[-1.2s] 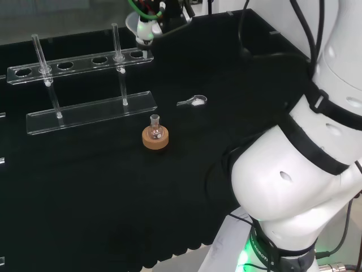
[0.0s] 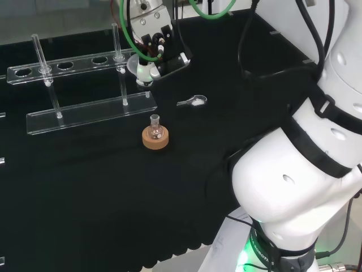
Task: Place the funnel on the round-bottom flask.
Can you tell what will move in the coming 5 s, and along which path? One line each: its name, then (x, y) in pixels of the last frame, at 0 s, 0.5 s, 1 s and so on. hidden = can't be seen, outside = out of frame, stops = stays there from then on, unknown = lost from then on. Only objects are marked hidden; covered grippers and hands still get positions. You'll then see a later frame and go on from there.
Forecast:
translucent plastic funnel: (142, 73) (143, 79) (146, 86) (149, 90) (150, 92) (151, 95) (153, 100) (153, 104) (152, 107) stops
robot's hand: (135, 68) (136, 75) (138, 81) (142, 84) (145, 88) (145, 88) (146, 94) (147, 101) (146, 103) (143, 104) (144, 106)

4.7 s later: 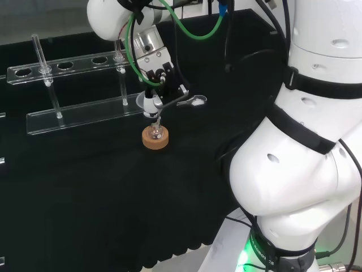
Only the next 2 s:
robot's hand: (143, 105) (143, 105) (142, 106) (137, 102) (132, 82)

